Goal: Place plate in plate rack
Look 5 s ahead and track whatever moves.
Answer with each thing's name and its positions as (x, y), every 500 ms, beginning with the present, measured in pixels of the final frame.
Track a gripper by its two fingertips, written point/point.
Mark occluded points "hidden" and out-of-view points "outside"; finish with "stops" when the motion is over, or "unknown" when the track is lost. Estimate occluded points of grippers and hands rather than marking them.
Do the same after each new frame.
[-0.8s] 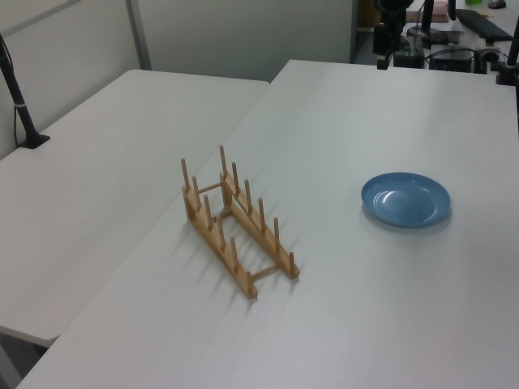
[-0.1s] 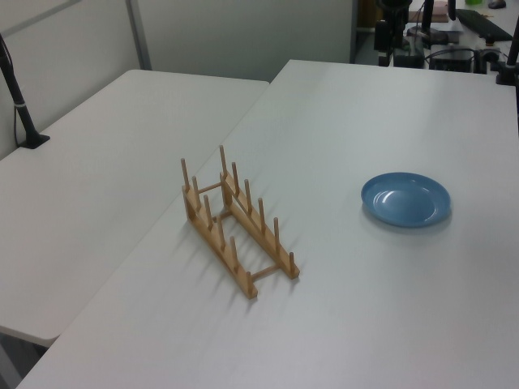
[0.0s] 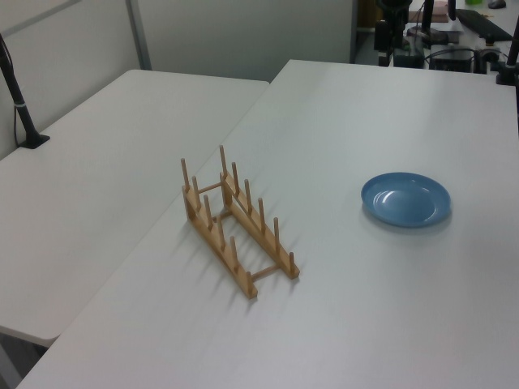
blue plate: (405, 199) (405, 199) (405, 199) (405, 199) (405, 199) (405, 199) (405, 199) (391, 187) (364, 161) (312, 127) (257, 122)
gripper: (396, 48)/(384, 66) (396, 48)/(384, 66) (396, 49)/(384, 66) (393, 56)/(385, 74) (388, 99)/(392, 115) (390, 154)/(397, 165) (391, 175)/(396, 183) (388, 174)/(389, 175) (357, 121)/(358, 122) (330, 95)/(330, 96) (283, 85)/(282, 86)

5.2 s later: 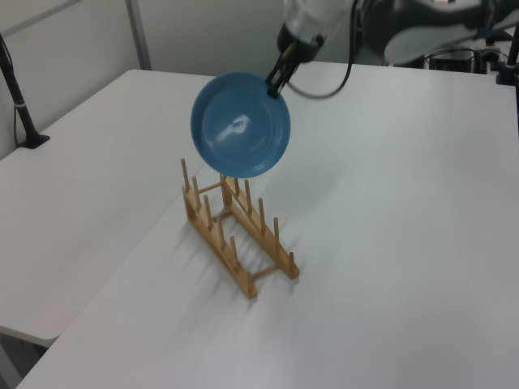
blue plate: (240, 125) (224, 143) (228, 159) (233, 172) (231, 170) (233, 164) (231, 158) (231, 154) (244, 173) (251, 187) (250, 188)
wooden plate rack: (238, 227) (238, 227) (238, 227) (247, 225) (251, 224) stops
gripper: (274, 92)/(273, 93) (258, 111)/(256, 113) (260, 125)/(259, 126) (261, 136)/(260, 138) (261, 136)/(260, 137) (258, 120)/(257, 122) (251, 119)/(250, 121) (245, 112)/(245, 114) (254, 129)/(254, 132) (258, 99)/(256, 132) (293, 86)/(284, 117)

